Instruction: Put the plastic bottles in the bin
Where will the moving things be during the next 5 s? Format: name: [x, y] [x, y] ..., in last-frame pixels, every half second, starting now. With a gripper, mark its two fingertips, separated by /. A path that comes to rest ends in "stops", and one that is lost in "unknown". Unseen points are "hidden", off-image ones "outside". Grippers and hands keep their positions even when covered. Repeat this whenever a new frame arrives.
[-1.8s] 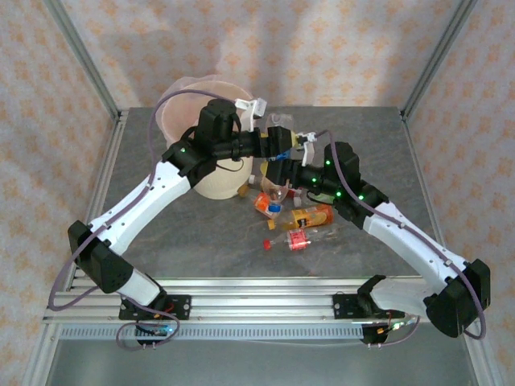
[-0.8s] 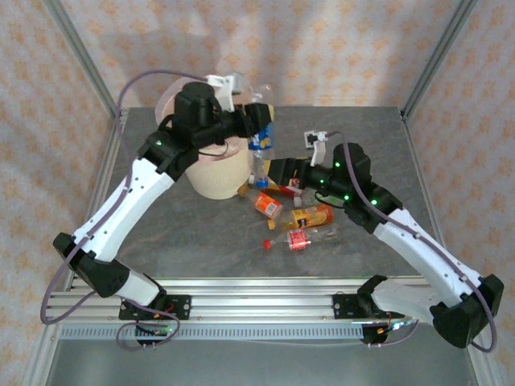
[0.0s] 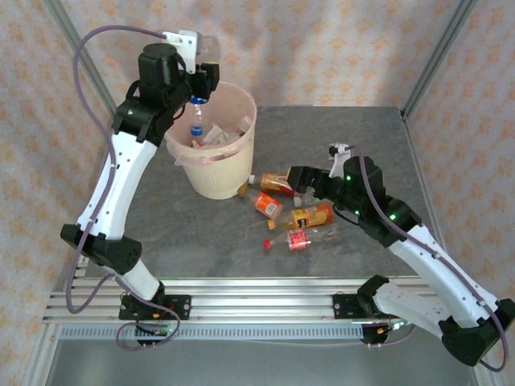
clear bottle with blue label: [202, 83] [199, 104] [209, 122] [214, 134] [216, 137] stops
robot's left gripper: [194, 62]/[211, 65] [200, 79]/[217, 87] [214, 102]/[231, 114] [216, 105]/[237, 121] [232, 110]/[248, 121] [241, 114]/[252, 120] [210, 106]/[228, 111] [197, 107]/[206, 109] [205, 128]/[212, 129] [200, 126]/[216, 127] [164, 126]/[196, 122]
robot's right gripper: [291, 170]/[315, 173] [315, 173]/[344, 183] [337, 176]/[365, 190] [342, 179]/[371, 194] [344, 181]/[373, 196] [343, 181]/[372, 197] [341, 181]/[370, 197] [336, 188]/[365, 203] [323, 213]/[348, 231] [311, 215]/[330, 236] [312, 221]/[331, 243]

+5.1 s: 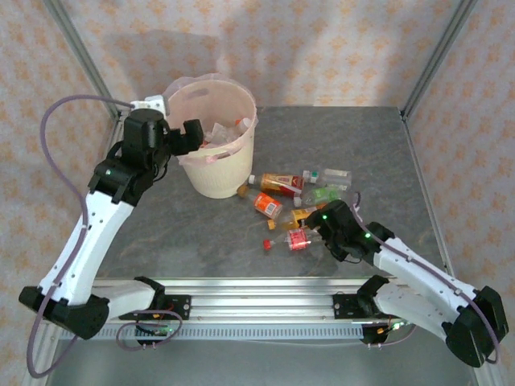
clear cola bottle with red label: [303, 238] [303, 238] [310, 244] [318, 249] [324, 231] [315, 201] [298, 173] [281, 145] [276, 140] [249, 116] [209, 89]
robot's left gripper: [158, 130]/[193, 124] [154, 135]/[188, 128] [154, 135]/[189, 128] [154, 135]/[188, 128] [161, 135]/[194, 128] [205, 140]/[233, 139] [233, 156]/[257, 165] [263, 161]/[284, 174] [271, 160]/[280, 165] [245, 133]/[255, 139] [190, 100]/[203, 106]
robot's right gripper: [312, 222]/[331, 244] [311, 228]/[331, 248] [317, 232]/[335, 250] [323, 237]/[335, 250] [326, 212]/[337, 223] [314, 172]/[328, 177] [290, 133]/[303, 137] [274, 126]/[285, 130] [270, 123]/[281, 128] [283, 106]/[304, 117] [310, 117]/[332, 131]

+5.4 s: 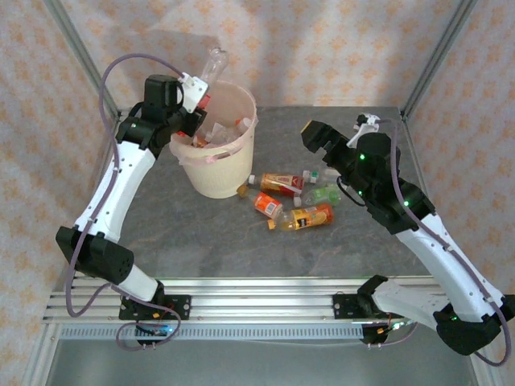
clear cola bottle with red label: [204, 92] [206, 104] [212, 126] stops
orange juice bottle with yellow cap: [303, 218] [303, 218] [303, 218] [303, 218] [303, 218] [303, 218] [304, 219] [309, 223] [314, 228] [317, 229] [315, 208]
robot's left gripper: [188, 103]/[199, 110] [188, 111]/[202, 123] [186, 112]/[205, 129] [172, 100]/[202, 121] [149, 105]/[186, 110] [149, 137]/[182, 132] [143, 140]/[176, 133] [143, 140]/[176, 133] [143, 140]/[176, 133] [144, 141]/[175, 132] [188, 144]/[216, 142]
robot's right gripper: [309, 126]/[332, 140] [313, 127]/[336, 142] [316, 128]/[339, 143] [316, 138]/[342, 155] [316, 179]/[340, 197] [311, 206]/[333, 226] [306, 207]/[326, 227] [304, 211]/[324, 230] [313, 217]/[330, 234] [318, 220]/[329, 231] [320, 199]/[330, 210]

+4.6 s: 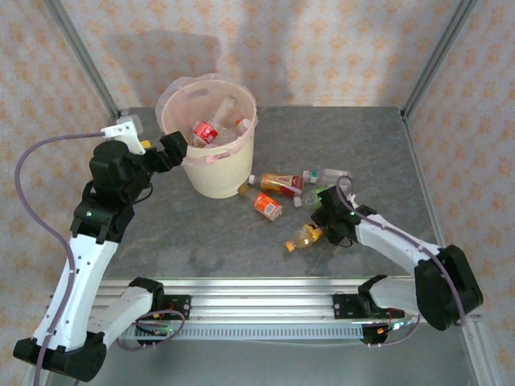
orange juice bottle with yellow cap: [317, 228] [315, 203] [307, 184] [303, 178] [301, 176] [300, 173] [281, 154] [238, 110] [204, 90] [196, 97] [194, 102]
robot's left gripper: [148, 141]/[178, 133] [206, 146]/[234, 149] [261, 171]/[286, 190] [276, 174]/[299, 196] [282, 176]/[301, 193] [287, 180]/[297, 189] [275, 166]/[287, 176] [229, 118]/[244, 125] [190, 96]/[205, 103] [184, 105]/[200, 113] [179, 110]/[198, 119]
robot's right gripper: [319, 217]/[330, 229] [319, 190]/[329, 201] [306, 170]/[316, 181] [301, 163]/[311, 175] [299, 161]/[308, 172] [296, 158]/[307, 171] [306, 137]/[326, 158] [332, 133]/[352, 155] [330, 139]/[351, 160] stops

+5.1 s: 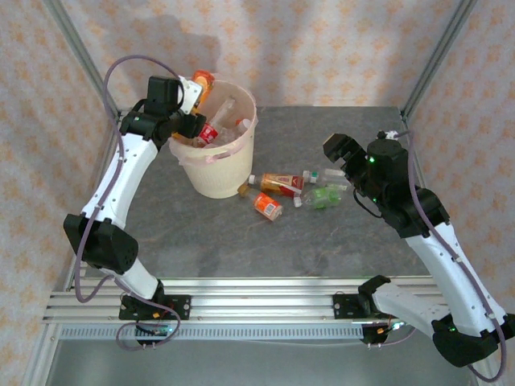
orange juice bottle with yellow cap: [193, 103] [195, 107] [196, 112] stops
robot's left gripper: [177, 109]/[198, 119] [173, 108]/[197, 119] [177, 100]/[193, 104] [185, 104]/[196, 106] [174, 102]/[197, 105] [135, 118]/[171, 111] [127, 161]/[158, 146] [122, 166]/[154, 151] [123, 166]/[154, 151] [123, 166]/[154, 151] [133, 165]/[162, 151]
robot's right gripper: [332, 142]/[353, 163] [332, 143]/[353, 164] [330, 144]/[352, 166] [326, 157]/[349, 178] [302, 183]/[330, 194] [276, 202]/[305, 199] [261, 209]/[288, 198] [257, 212]/[279, 200] [257, 217]/[275, 208] [259, 218]/[272, 212] [265, 214]/[280, 208]

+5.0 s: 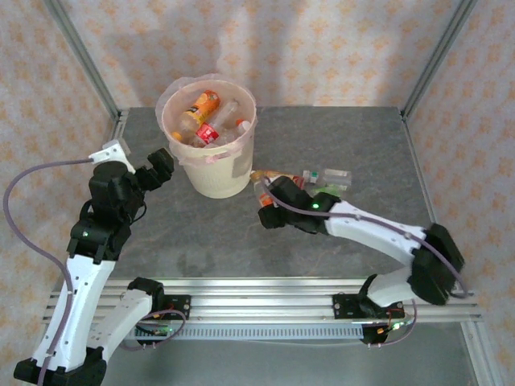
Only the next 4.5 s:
small clear bottle with orange label: [266, 198] [278, 177] [274, 175] [257, 151] [230, 114] [213, 102] [207, 119] [209, 127] stops
robot's left gripper: [132, 165]/[162, 151] [196, 151]/[220, 145] [256, 144]/[276, 142] [267, 143]/[274, 142] [228, 81]/[240, 82] [207, 65]/[219, 67] [208, 88]/[219, 90] [207, 94]/[227, 99] [202, 102]/[220, 106] [175, 102]/[198, 103]
robot's right gripper: [265, 215]/[279, 208] [269, 195]/[283, 189] [263, 193]/[276, 187] [259, 193]/[275, 185] [263, 186]/[291, 178] [271, 188]/[301, 183] [290, 185]/[321, 189] [316, 184]/[346, 197] [331, 188]/[356, 207] [326, 189]/[348, 209]

